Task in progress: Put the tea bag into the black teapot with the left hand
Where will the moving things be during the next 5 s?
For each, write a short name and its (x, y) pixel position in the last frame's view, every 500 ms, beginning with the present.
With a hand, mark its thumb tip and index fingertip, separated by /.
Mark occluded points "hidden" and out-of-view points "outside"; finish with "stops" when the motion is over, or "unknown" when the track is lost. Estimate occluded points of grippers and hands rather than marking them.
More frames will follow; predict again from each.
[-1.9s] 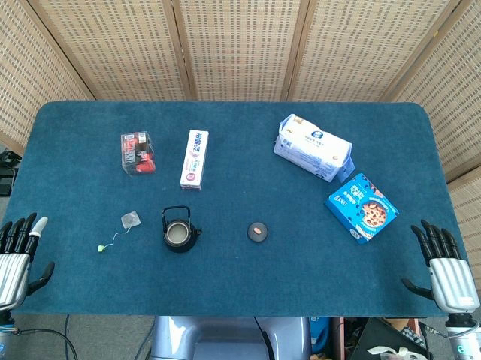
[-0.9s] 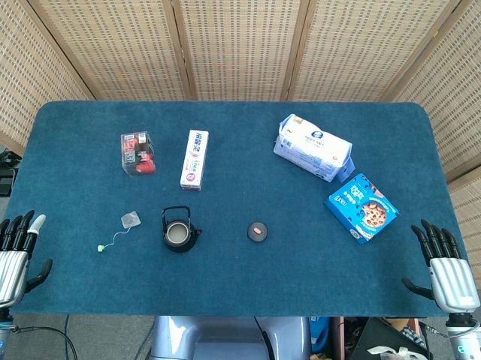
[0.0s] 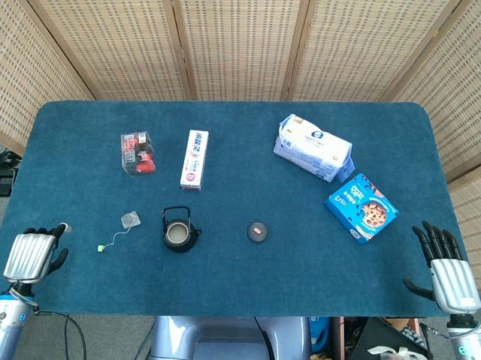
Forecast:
left robot hand: (65, 250)/(69, 229) (80, 252)/(84, 236) (87, 256)/(89, 243) (92, 254)/(93, 244) (97, 252)/(98, 246) (100, 251)/(100, 246) (102, 250)/(102, 246) (103, 250)/(103, 245) (104, 249)/(104, 245) (105, 247)/(104, 243) (107, 242)/(106, 238)
right robot hand: (404, 281)/(413, 227) (405, 282)/(415, 228) (408, 282)/(417, 229) (409, 283)/(420, 229) (411, 285)/(422, 231) stops

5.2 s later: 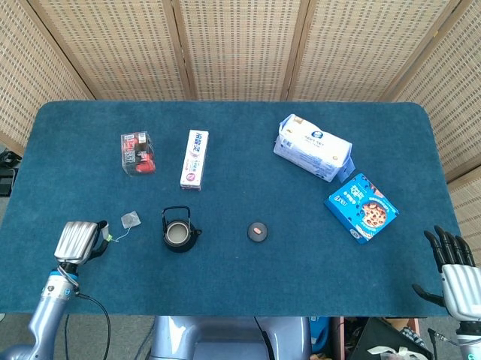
tea bag with string and tag: (129, 222) (123, 218) (145, 249) (156, 222) (173, 237) (173, 224) (172, 230) stops
left robot hand: (107, 240)/(107, 236) (112, 232)/(112, 228) (122, 228)/(122, 224) (142, 225)/(143, 220) (156, 219)/(156, 215) (157, 220)/(157, 216) (150, 228)/(150, 223) (134, 241)/(135, 236) (122, 251)/(123, 245) (113, 257)/(114, 252) (116, 262)/(123, 232)

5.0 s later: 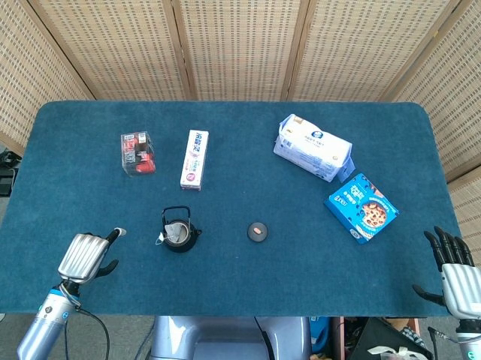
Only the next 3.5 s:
left robot hand: (116, 262)/(123, 232) (121, 251)/(135, 229) (137, 256)/(156, 232) (148, 255)/(168, 233) (155, 254)/(172, 234) (160, 254)/(176, 235) (142, 247)/(161, 222) (102, 243)/(113, 209)

